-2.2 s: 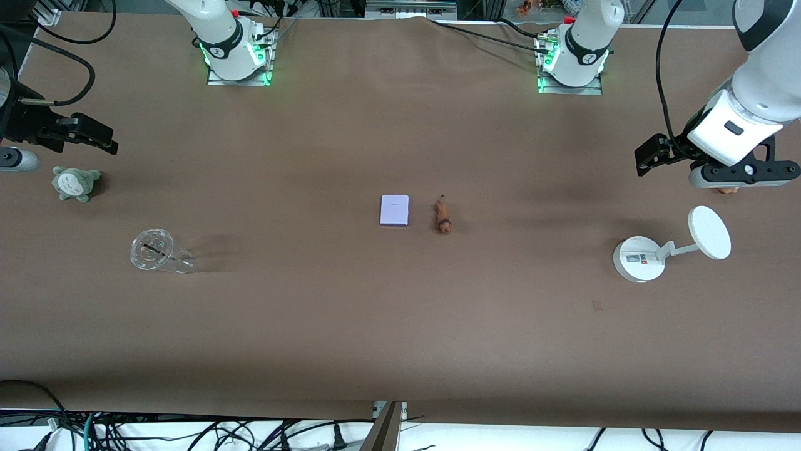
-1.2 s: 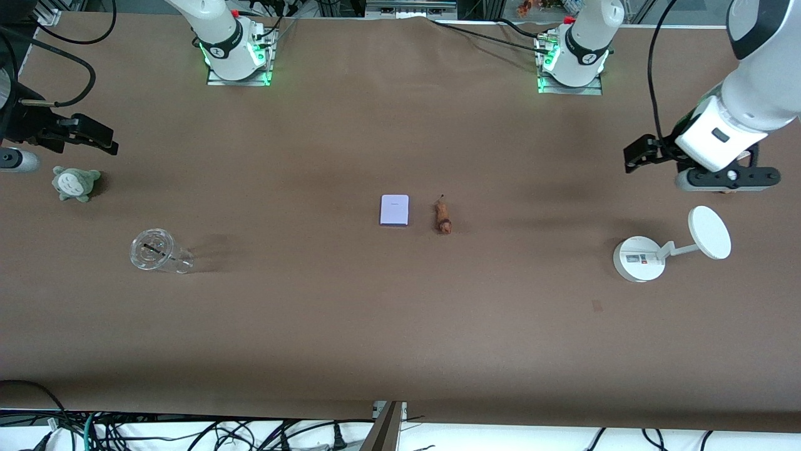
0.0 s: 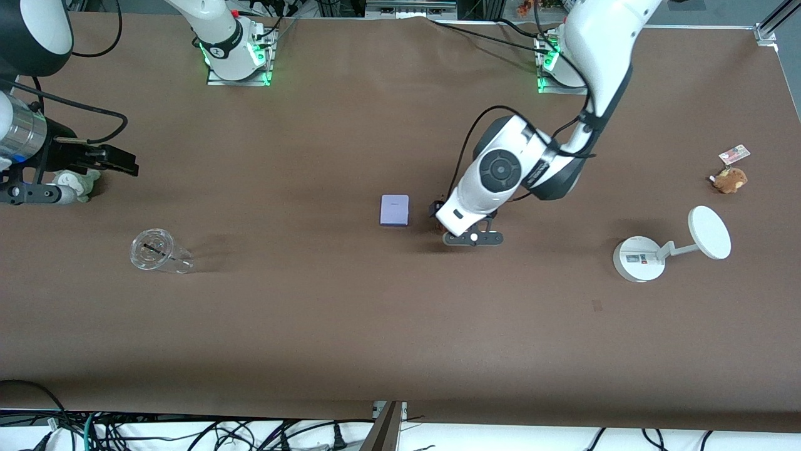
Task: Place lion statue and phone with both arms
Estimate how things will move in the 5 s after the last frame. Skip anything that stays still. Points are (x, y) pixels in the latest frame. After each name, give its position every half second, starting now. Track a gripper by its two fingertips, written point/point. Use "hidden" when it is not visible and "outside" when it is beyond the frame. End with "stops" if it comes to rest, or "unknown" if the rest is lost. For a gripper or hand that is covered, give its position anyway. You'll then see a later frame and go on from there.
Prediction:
lavender folded phone: (394, 209) (394, 209) (394, 209) (394, 209) (394, 209) (394, 209) (394, 209) (394, 209) (394, 209) (393, 217) (369, 231)
robot's left gripper: (440, 216)/(474, 216) (427, 217)/(456, 217) (436, 218)/(448, 218) (487, 224)/(500, 225) (577, 242)/(590, 245) (587, 250)/(600, 252) (584, 250)/(598, 253) (581, 245)/(616, 252) (606, 225)/(647, 232) (660, 191)/(714, 196) (685, 201)/(737, 202)
robot's right gripper: (89, 170)/(135, 172) (98, 173)/(143, 174) (117, 178)/(163, 177) (175, 207)/(219, 203) (271, 223)/(310, 221) (334, 213)/(369, 214) (372, 194)/(403, 198) (378, 195)/(409, 198) (380, 197)/(411, 198) (383, 199)/(409, 200) (363, 224)/(391, 225)

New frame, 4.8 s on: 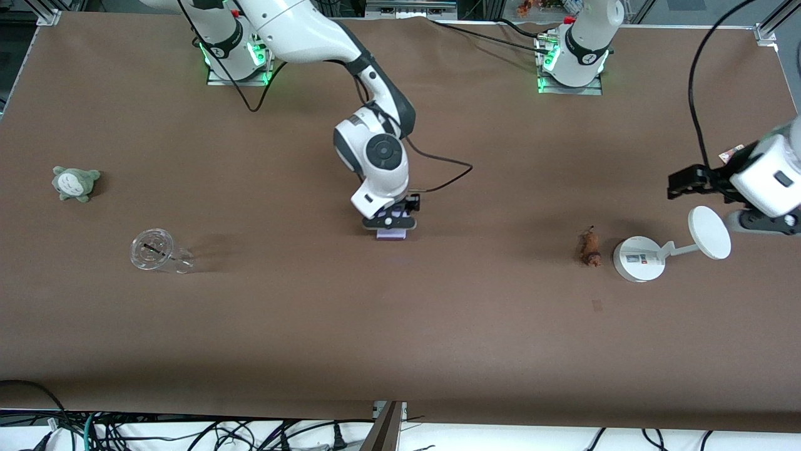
lavender folded phone: (392, 223) (322, 249) (259, 269) (239, 271) (231, 271) stops
robot's left gripper: (671, 193)/(723, 196) (680, 191)/(735, 192) (681, 173)/(733, 172) (672, 164)/(724, 164) (659, 159)/(712, 161) (659, 159)/(712, 161) (659, 159)/(712, 161) (659, 159)/(712, 161) (658, 159)/(712, 161) (652, 158)/(705, 161) (650, 158)/(703, 161)
robot's right gripper: (379, 211)/(407, 212) (305, 248)/(335, 249) (244, 264)/(274, 264) (219, 263)/(249, 264) (217, 257)/(246, 256) (215, 256)/(244, 256) (211, 257)/(245, 255) (203, 270)/(240, 268) (140, 263)/(184, 261) (96, 217)/(142, 216) (74, 170)/(120, 168)

